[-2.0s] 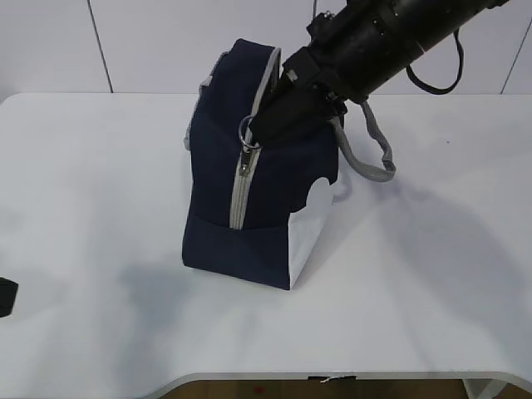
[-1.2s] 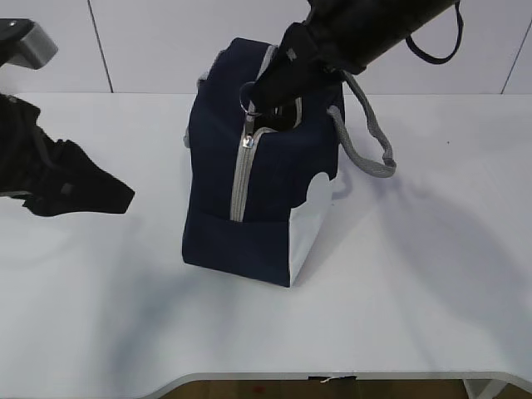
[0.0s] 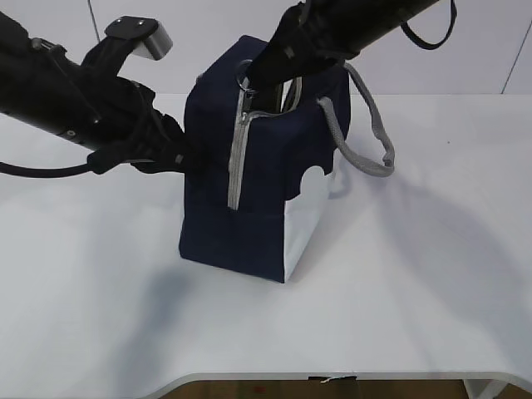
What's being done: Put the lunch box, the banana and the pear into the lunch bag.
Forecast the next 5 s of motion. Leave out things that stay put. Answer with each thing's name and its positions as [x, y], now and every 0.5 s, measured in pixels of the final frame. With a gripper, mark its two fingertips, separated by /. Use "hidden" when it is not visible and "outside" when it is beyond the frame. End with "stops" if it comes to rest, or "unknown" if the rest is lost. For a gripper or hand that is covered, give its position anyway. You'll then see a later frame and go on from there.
navy and white lunch bag: [260, 161] [257, 163] [237, 172] [217, 181] [209, 185] [208, 185] [208, 186] [209, 189] [201, 194] [183, 194] [167, 188]
robot's left gripper: [214, 165]/[216, 166] [205, 184]/[205, 184] [187, 211]/[187, 211] [139, 204]/[139, 204] [129, 199]/[137, 207] [133, 89]/[160, 100] [192, 89]/[220, 88] [225, 116]/[251, 122] [221, 132]/[222, 133] [187, 129]/[187, 130] [160, 119]/[160, 119]
robot's right gripper: [256, 77]/[256, 76] [258, 55]/[258, 55] [265, 23]/[265, 23] [277, 24]/[278, 24] [267, 35]/[268, 35] [262, 44]/[262, 44] [261, 42]/[261, 42] [259, 43]/[260, 43] [263, 50]/[263, 50] [287, 68]/[288, 68] [288, 123]/[288, 123]

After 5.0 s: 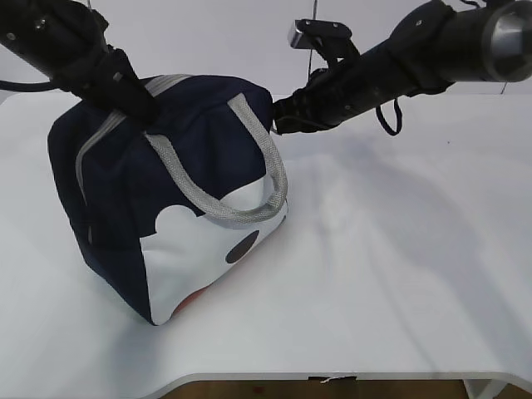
robot's left gripper: [159, 117]/[160, 118] [157, 110]/[158, 110] [157, 112]/[157, 112] [154, 115]/[156, 116] [144, 118]/[161, 123] [119, 78]/[143, 77] [30, 38]/[62, 40] outside outside stops
robot's right gripper: [288, 125]/[288, 125] [287, 135]/[287, 135] [287, 139]/[287, 139] [279, 137]/[289, 135] [297, 121]/[320, 112] [340, 88]/[370, 81] [375, 72]/[411, 66] [444, 97]/[487, 89] [525, 176]/outside outside outside

